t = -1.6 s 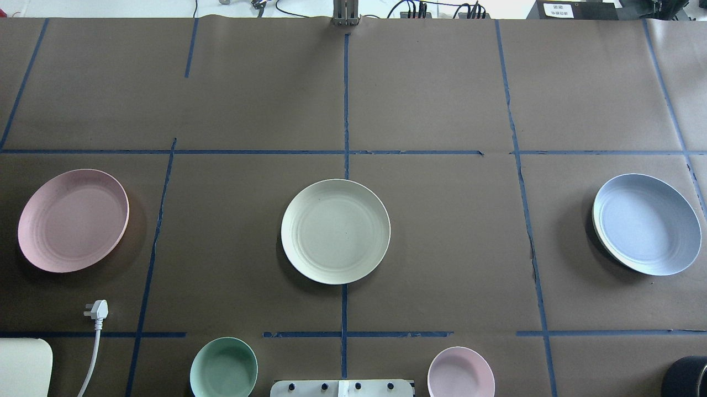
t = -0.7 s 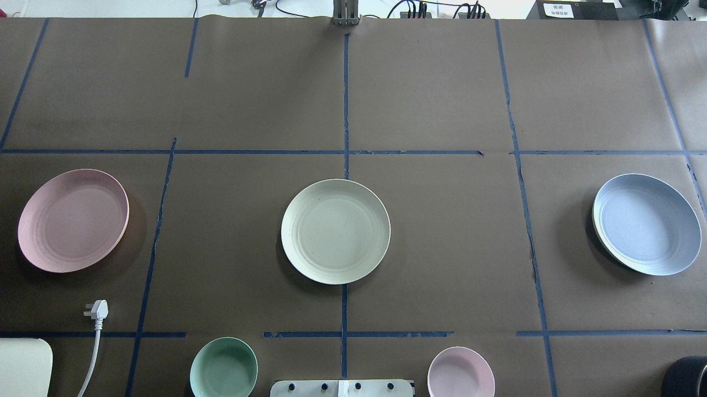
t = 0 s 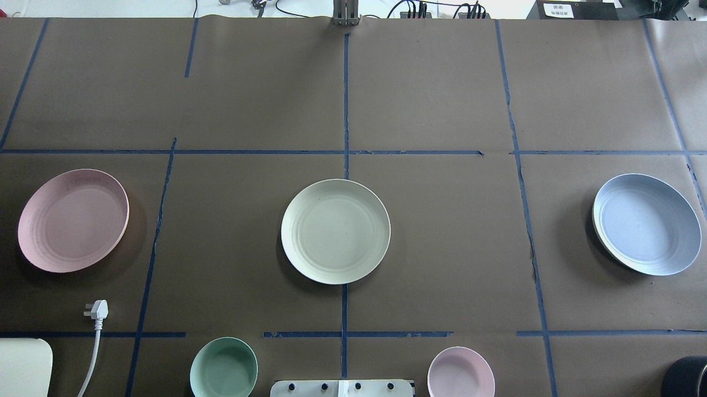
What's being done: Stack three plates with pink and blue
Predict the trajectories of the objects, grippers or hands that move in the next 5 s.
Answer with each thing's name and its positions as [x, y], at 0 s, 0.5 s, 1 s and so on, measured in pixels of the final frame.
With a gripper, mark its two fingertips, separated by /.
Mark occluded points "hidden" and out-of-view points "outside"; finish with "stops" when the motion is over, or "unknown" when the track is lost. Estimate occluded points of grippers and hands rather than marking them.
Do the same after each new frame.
pink plate: [73, 221] [73, 221] [73, 221] [73, 221] [73, 221] [77, 219] [105, 204] [191, 168] [310, 189] [331, 213] [336, 232]
robot's left gripper: outside outside outside outside/[30, 208] [9, 217]/[38, 216] [24, 221]/[43, 221] [51, 210]/[53, 210] [141, 170]/[143, 169] [267, 201]/[269, 201] [276, 220]/[279, 219] [284, 241]/[286, 240]

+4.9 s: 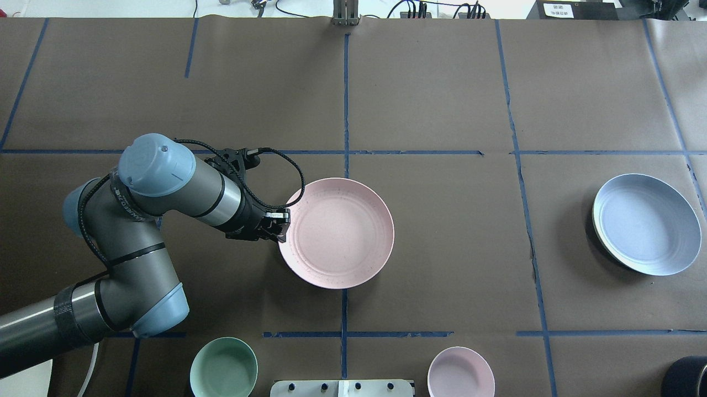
blue plate: [646, 224] [646, 224] [646, 224] [646, 224] [646, 224] [646, 224] [646, 224] [645, 224] [602, 211] [528, 188] [454, 189]
robot's left gripper: [282, 238]/[285, 238] [285, 242]/[287, 242] [286, 237]/[287, 237] [279, 237]/[294, 234] [261, 216]/[300, 205] [256, 207]/[295, 193] [251, 207]/[290, 193] [248, 208]/[287, 194] [247, 208]/[286, 194] [246, 207]/[286, 192] [242, 198]/[282, 183]
robot's right gripper: outside outside outside outside outside [699, 223]/outside [680, 227]/outside [679, 225]/[694, 224] [670, 214]/[672, 214] [605, 178]/[606, 178] [462, 182]/[464, 182]

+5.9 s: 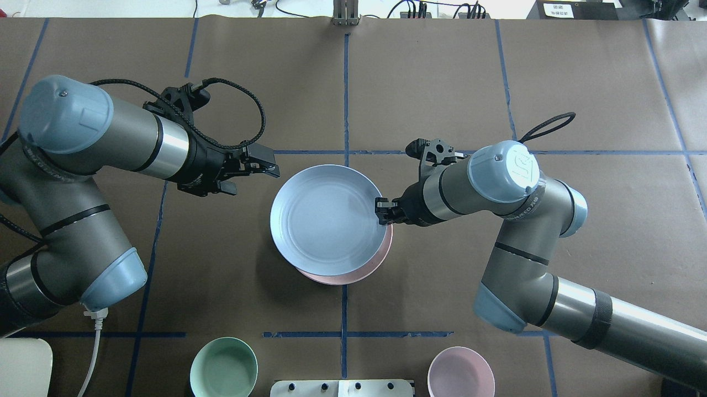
robot's left gripper: [238, 189]/[277, 173] [239, 189]/[278, 172] [239, 190]/[278, 173] [195, 191]/[234, 177] [39, 178]/[78, 181] outside outside outside stops
robot's right gripper: [381, 221]/[383, 221] [385, 225]/[387, 225] [382, 227]/[388, 228] [407, 194]/[442, 203] [541, 157]/[578, 160] [695, 147]/outside outside outside stops

